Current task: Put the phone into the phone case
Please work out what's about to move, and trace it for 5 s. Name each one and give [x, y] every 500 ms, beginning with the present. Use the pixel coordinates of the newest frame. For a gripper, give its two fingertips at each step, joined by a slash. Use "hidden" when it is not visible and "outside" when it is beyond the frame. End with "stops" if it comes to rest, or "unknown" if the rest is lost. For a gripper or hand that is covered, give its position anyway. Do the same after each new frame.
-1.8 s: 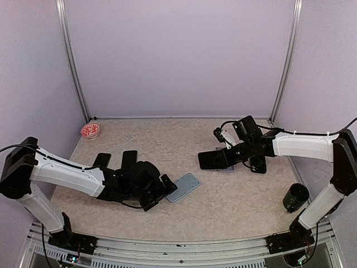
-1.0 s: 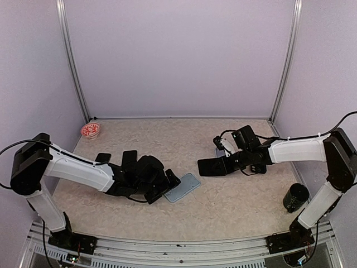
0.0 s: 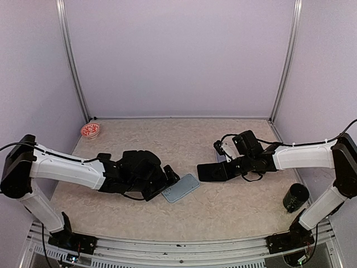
black phone: [213, 173] [213, 173] [213, 177] [213, 179] [209, 176] [200, 172] [191, 174] [189, 180] stops
robot's left gripper: [159, 191]/[178, 178] [161, 198]/[180, 186] [159, 193]/[177, 181] [164, 186]/[182, 174] [162, 181]/[181, 172] [158, 183]/[176, 175] [157, 182]/[173, 173] [161, 180]/[175, 171] [163, 183]/[177, 174] stops
robot's right gripper: [213, 174]/[214, 174] [213, 175]/[214, 175] [211, 177]/[212, 177] [216, 181]/[217, 181] [219, 174]/[219, 174] [200, 174]/[201, 174] [194, 176]/[195, 176] [192, 181]/[192, 182] [192, 176]/[193, 177] [193, 181]/[193, 181] [191, 183]/[191, 183]

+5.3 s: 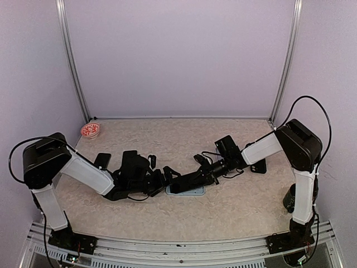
robot's right gripper: [190, 183]/[191, 183] [190, 185]/[190, 185] [189, 185]/[189, 185] [188, 185]/[188, 186] [187, 186]/[188, 186] [185, 187]/[185, 188] [185, 188]/[185, 189] [186, 188]/[186, 189] [185, 187]/[186, 188] stops

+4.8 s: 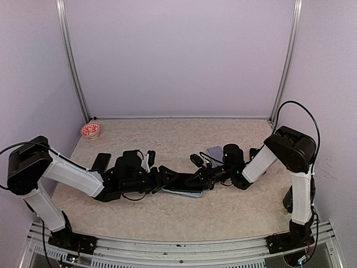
black phone: [184, 183] [184, 183] [185, 184] [181, 181] [178, 178] [178, 173] [181, 171] [183, 175] [184, 175] [182, 173] [182, 176]
light blue phone case: [182, 187] [182, 188] [182, 188] [180, 184] [178, 180] [178, 174] [181, 171] [183, 175] [184, 175] [182, 173] [182, 176]
robot's left gripper: [170, 181]/[179, 175] [170, 184]/[175, 181] [172, 182]/[175, 180] [172, 177]/[173, 176] [168, 175]/[169, 174] [167, 169]/[168, 169] [167, 165]/[168, 166] [170, 168]/[171, 169] [170, 168]/[170, 169] [167, 165]/[169, 166] [171, 168]/[174, 170]
robot's right gripper: [186, 184]/[186, 185] [186, 186]/[186, 187] [186, 186]/[186, 189] [185, 182]/[187, 186] [190, 175]/[194, 179] [198, 168]/[201, 171] [211, 171]/[204, 169] [209, 177]/[200, 173] [203, 176]/[202, 176] [200, 174]/[199, 174] [199, 176]/[199, 175]

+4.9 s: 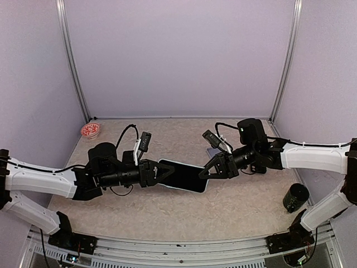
black phone: [182, 176] [183, 174] [183, 171] [183, 167] [178, 161] [172, 162] [169, 167] [173, 167] [179, 169] [182, 174] [185, 179]
light blue phone case: [182, 176] [183, 174] [183, 171] [183, 167] [178, 161] [172, 162] [169, 167] [173, 167] [179, 169] [182, 174] [185, 179]
robot's left gripper: [170, 167]/[173, 169] [174, 169]/[174, 170] [171, 169]/[172, 169] [173, 162]/[174, 163] [168, 156]/[168, 157] [162, 158]/[162, 158] [158, 162]/[159, 162] [163, 163]/[163, 163] [173, 163]/[174, 163] [176, 167]/[176, 167] [177, 173]/[178, 174]
robot's right gripper: [199, 176]/[199, 176] [201, 173]/[200, 173] [202, 173]/[199, 171] [204, 170]/[203, 169] [188, 164]/[188, 164] [181, 168]/[182, 167] [186, 171]/[186, 170] [189, 172]/[189, 171] [194, 176]/[198, 171] [200, 177]/[206, 170] [204, 175]/[211, 165]

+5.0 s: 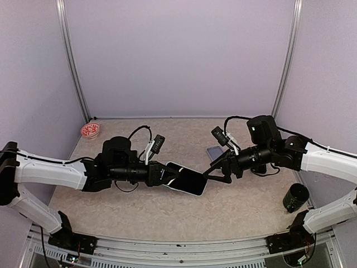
black phone: [185, 179] [187, 177] [189, 180] [192, 190] [194, 191] [196, 194] [203, 181] [212, 168] [217, 164] stops
light blue phone case: [185, 179] [187, 177] [189, 180] [192, 190] [194, 191] [196, 194] [203, 181] [212, 168] [217, 164] stops
robot's left gripper: [177, 173]/[178, 174] [179, 172]/[180, 173] [182, 174]/[183, 175] [185, 183]/[186, 184] [188, 184]/[189, 186] [188, 184]/[190, 187] [162, 139]/[172, 143] [175, 156]/[186, 159] [182, 156]/[191, 159] [178, 149]/[187, 152] [161, 154]/[174, 155]
robot's right gripper: [205, 175]/[212, 165] [207, 179]/[212, 167] [207, 183]/[211, 169] [198, 192]/[200, 180] [196, 197]/[196, 190] [197, 197]/[197, 195] [204, 185]/[205, 183] [214, 169]/[215, 168] [218, 166]/[220, 166] stops

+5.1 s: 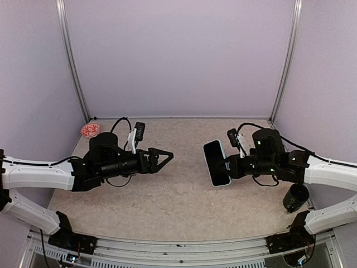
black phone: [217, 163] [216, 160] [212, 160] [211, 159] [209, 157] [209, 159] [216, 157] [210, 155] [200, 152] [189, 153] [178, 156]
light blue phone case: [217, 163] [216, 160] [212, 160] [212, 159] [210, 157] [210, 159] [216, 157] [210, 155] [200, 152] [190, 154] [179, 157]
robot's left gripper: [158, 155]/[172, 155] [155, 157]/[167, 153] [153, 148]/[164, 146] [154, 148]/[164, 145] [178, 162]/[195, 156] [179, 162]/[198, 157] [176, 163]/[196, 158] [160, 159]/[179, 152] [136, 149]/[154, 139] [119, 156]/[136, 146] [115, 158]/[132, 147]
robot's right gripper: [218, 165]/[219, 164] [217, 160]/[218, 160] [213, 162]/[214, 162] [213, 161]/[215, 161] [211, 160]/[212, 160] [208, 163]/[209, 162] [214, 162]/[215, 161] [232, 148]/[233, 148] [206, 151]/[207, 152] [184, 157]/[185, 158] [178, 157]/[179, 158]

